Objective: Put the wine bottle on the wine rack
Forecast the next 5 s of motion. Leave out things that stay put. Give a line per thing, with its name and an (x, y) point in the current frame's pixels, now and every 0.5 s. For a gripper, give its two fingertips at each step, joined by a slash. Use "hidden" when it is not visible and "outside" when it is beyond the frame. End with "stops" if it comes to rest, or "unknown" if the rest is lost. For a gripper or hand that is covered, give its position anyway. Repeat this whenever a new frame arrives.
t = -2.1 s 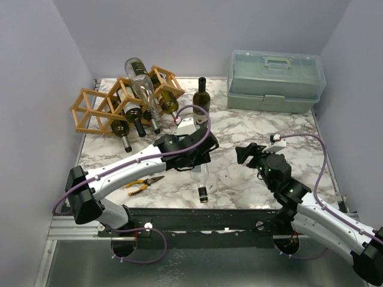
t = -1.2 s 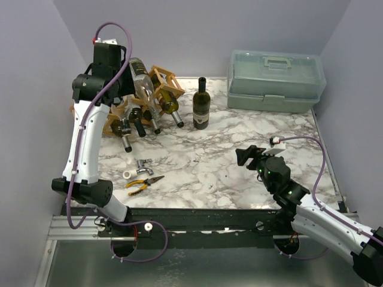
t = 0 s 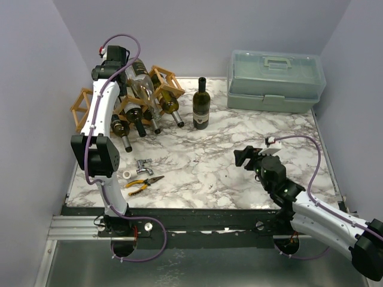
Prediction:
dark green wine bottle: (201, 106) (201, 106) (201, 106) (201, 106) (201, 106) (201, 106) (201, 106) (201, 106) (201, 106) (201, 106) (206, 113)
robot's left gripper: (100, 96)/(115, 95) (95, 96)/(116, 92) (106, 85)/(117, 81) (120, 92)/(128, 88) (127, 95)/(130, 93) (130, 93)/(132, 92) (128, 95)/(142, 88) (129, 95)/(146, 87) (157, 109)/(174, 106) (161, 116)/(178, 115) (167, 118)/(183, 116)
robot's right gripper: (236, 150)/(251, 151) (235, 150)/(250, 151) (234, 150)/(250, 151) (234, 150)/(250, 151) (234, 150)/(250, 151) (234, 150)/(250, 151) (215, 130)/(234, 130) (198, 115)/(217, 111) (195, 112)/(213, 106) (192, 110)/(209, 104) (198, 116)/(212, 108)

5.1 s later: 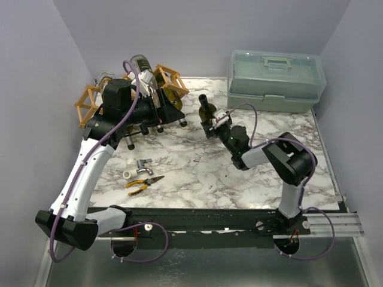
dark green wine bottle: (208, 114) (204, 152) (205, 160) (205, 164) (203, 167) (184, 169) (158, 165) (149, 159) (143, 154) (137, 142) (131, 131)
robot's left gripper: (171, 118)/(185, 115) (184, 136)/(196, 132) (183, 169)/(197, 170) (190, 179)/(198, 180) (192, 184)/(196, 185) (176, 182)/(181, 184) (145, 179)/(152, 180) (133, 169)/(140, 168) (134, 173)/(141, 173) (130, 167)/(137, 166) (126, 157)/(133, 155)
robot's right gripper: (202, 122)/(215, 113) (204, 155)/(208, 139) (203, 169)/(203, 154) (203, 170)/(203, 155) (205, 172)/(204, 157) (200, 171)/(202, 150) (202, 157)/(210, 137) (202, 155)/(212, 136) (202, 154)/(213, 135) (202, 152)/(214, 133) (202, 151)/(215, 132)

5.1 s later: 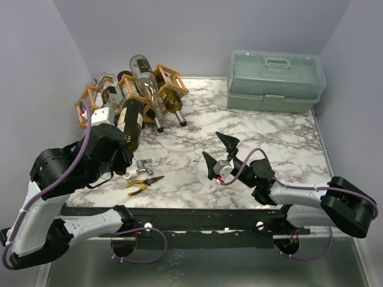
dark green wine bottle: (129, 129) (95, 99) (89, 125) (96, 131) (98, 128) (99, 125) (98, 118) (96, 111) stops
robot's left gripper: (125, 155)/(132, 154) (104, 132)/(111, 129) (104, 151)/(110, 149) (109, 157)/(115, 154) (112, 159)/(118, 156) (109, 156)/(115, 153) (106, 152)/(112, 151) (101, 145)/(107, 144) (100, 132)/(105, 131) (91, 130)/(109, 124) (86, 139)/(106, 128)
robot's right gripper: (202, 152)/(215, 133) (202, 152)/(214, 133) (202, 152)/(214, 133) (203, 152)/(215, 133) (203, 151)/(215, 132) (203, 151)/(216, 132) (203, 151)/(216, 133) (203, 152)/(216, 133) (203, 152)/(216, 133) (201, 153)/(214, 134) (202, 140)/(219, 121)

